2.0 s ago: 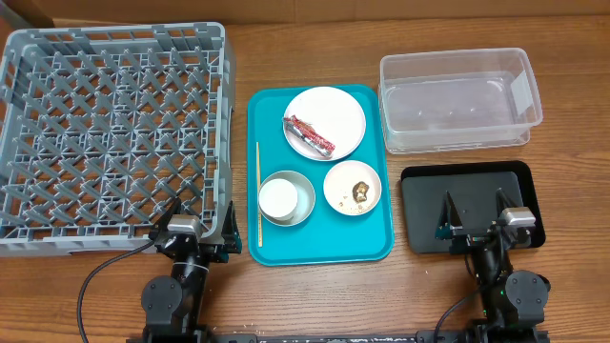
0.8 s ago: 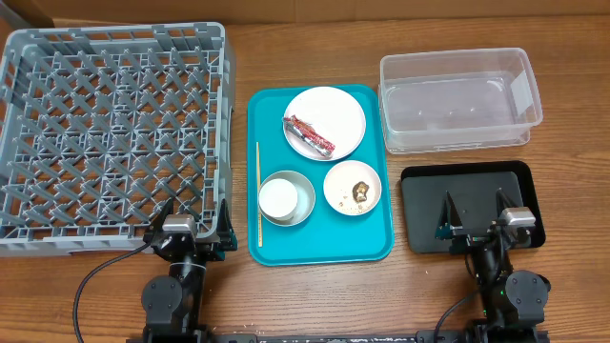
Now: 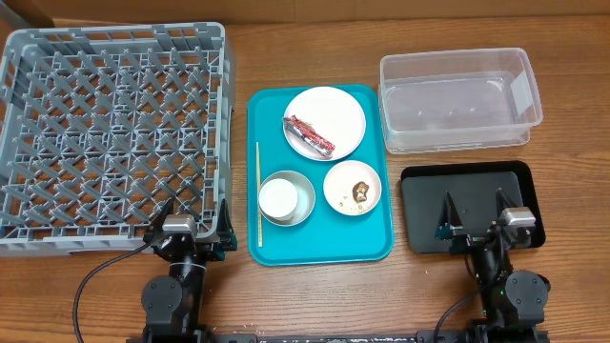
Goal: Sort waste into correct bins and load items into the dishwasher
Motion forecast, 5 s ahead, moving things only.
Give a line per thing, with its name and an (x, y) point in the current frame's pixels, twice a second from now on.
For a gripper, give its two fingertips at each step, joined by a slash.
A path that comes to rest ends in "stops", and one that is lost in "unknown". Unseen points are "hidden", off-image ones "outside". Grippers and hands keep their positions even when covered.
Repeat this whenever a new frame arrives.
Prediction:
robot's left gripper: (174, 202)/(224, 201) (174, 202)/(224, 201) (172, 213)/(222, 210) (168, 220)/(220, 213) (180, 221)/(230, 212) (156, 229)/(207, 210) (134, 233)/(181, 205) stops
robot's right gripper: (447, 193)/(497, 191) (447, 193)/(497, 191) (451, 196)/(500, 197) (441, 182)/(490, 185) (426, 173)/(472, 181) (370, 132)/(418, 117) (304, 128)/(342, 108) (304, 151)/(332, 135) (326, 142)/(327, 142) (400, 45)/(402, 45) (404, 44)/(435, 56)

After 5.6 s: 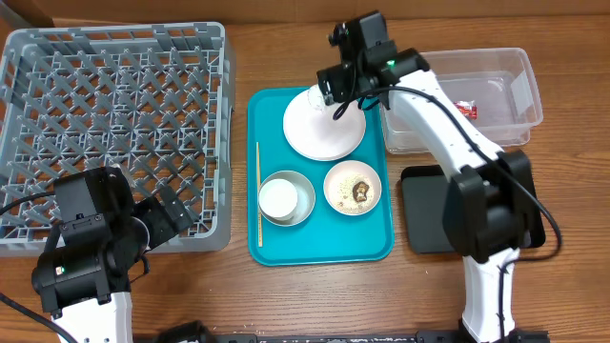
crumpled white napkin: (320, 99) (320, 99) (320, 101) (332, 88) (389, 44) (430, 117) (414, 123) stops
white rice: (351, 191) (351, 191) (351, 191) (351, 191) (351, 191) (351, 191) (351, 191) (351, 191) (351, 191) hidden (358, 201)
robot's right gripper: (324, 90)/(357, 78) (320, 109)/(347, 99) (323, 113)/(337, 108) (340, 121)/(340, 121) (431, 60)/(432, 60) (425, 92)/(452, 102) (432, 107)/(466, 115) (366, 161)/(408, 149) (324, 204)/(350, 191) (328, 214)/(338, 209) (336, 206)/(336, 206)

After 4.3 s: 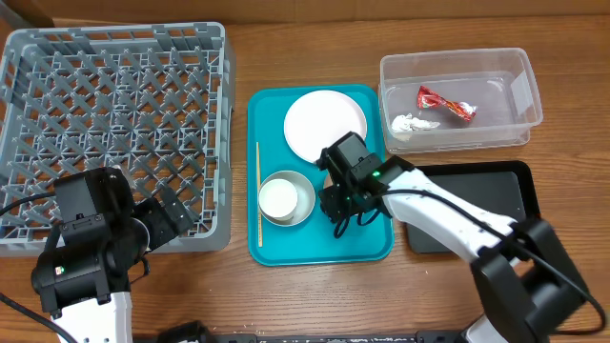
small pink bowl: (352, 188) (356, 197) (369, 190) (407, 168) (430, 181) (452, 174) (462, 173) (453, 177) (433, 174) (438, 180) (432, 181)
brown food scrap: hidden hidden (375, 198) (416, 177) (443, 196) (462, 209) (469, 214) stops
white rice: hidden (356, 201) (369, 195) (412, 175) (439, 193) (452, 199) (457, 202) stops
robot's right gripper: (325, 209)/(342, 201) (332, 209)/(333, 208) (337, 193)/(337, 193) (391, 159)/(391, 159) (432, 168)/(432, 168) (464, 158)/(464, 158) (472, 156)/(472, 157) (472, 157)/(471, 157) (435, 159)/(435, 159) (443, 148)/(443, 149) (443, 146)/(443, 146)

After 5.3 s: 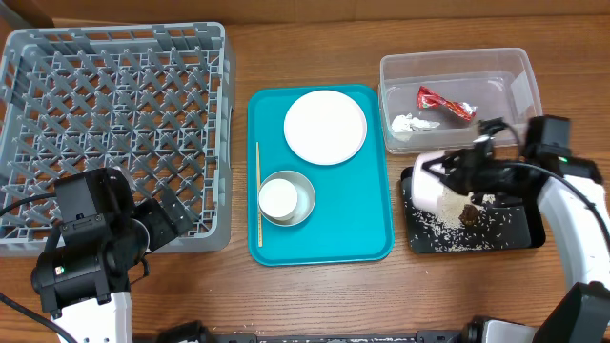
small pink bowl: (429, 181) (381, 145) (338, 120) (326, 133) stops
white cup: (278, 198) (278, 198) (278, 198) (278, 198) (278, 198) (278, 198) (282, 200) (296, 185) (322, 144) (339, 120) (340, 123)
robot's left gripper: (135, 237)/(182, 209) (135, 237)/(182, 209) (135, 238)/(182, 209) (135, 238)/(183, 210) (135, 239)/(183, 210) (135, 239)/(183, 210) (135, 239)/(183, 210) (135, 239)/(183, 210) (141, 229)/(187, 201) (209, 170)/(250, 164) (272, 132)/(306, 143)
robot's right gripper: (423, 169)/(423, 169) (377, 116)/(377, 116) (320, 128)/(320, 128) (311, 156)/(319, 152) (303, 143)/(324, 133) (290, 190)/(306, 184) (299, 201)/(310, 197) (305, 199)/(305, 199) (313, 171)/(313, 171) (366, 132)/(366, 132) (357, 139)/(357, 139)

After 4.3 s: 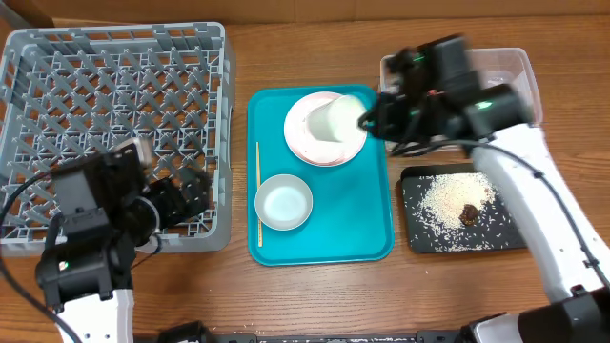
white cup: (338, 119) (340, 122) (341, 125) (338, 127) (333, 128) (328, 132) (328, 133) (327, 132) (292, 135) (207, 145) hidden
robot's left gripper: (171, 192)/(213, 175) (267, 144)/(304, 152) (280, 143)/(310, 153) (297, 137)/(324, 157) (304, 124)/(329, 153) (324, 132)/(341, 159) (324, 132)/(340, 157) (321, 137)/(338, 155) (285, 146)/(311, 155) (159, 177)/(190, 166) (121, 199)/(149, 181)
robot's right gripper: (364, 124)/(364, 124) (357, 140)/(357, 140) (360, 133)/(360, 133) (370, 127)/(370, 127) (352, 136)/(352, 136) (343, 140)/(343, 140) (343, 140)/(343, 140) (343, 138)/(345, 140) (353, 144)/(368, 150) (434, 162)/(461, 170) (448, 161)/(476, 169)

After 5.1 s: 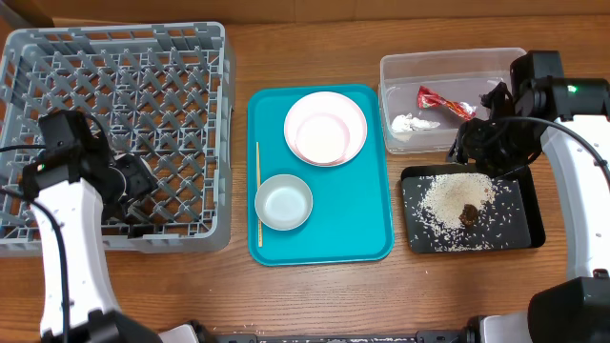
grey bowl: (283, 202) (283, 202) (283, 202) (283, 202) (285, 203) (260, 175) (218, 127) (188, 98) (175, 104) (159, 121) (156, 123)
robot's left gripper: (125, 200)/(152, 183) (113, 194)/(154, 166) (132, 144)/(177, 121) (271, 159)/(319, 169) (308, 213)/(321, 218) (309, 194)/(309, 194) (232, 109)/(232, 109) (192, 101)/(192, 101) (176, 99)/(178, 98) (136, 125)/(141, 109) (205, 106)/(235, 109)

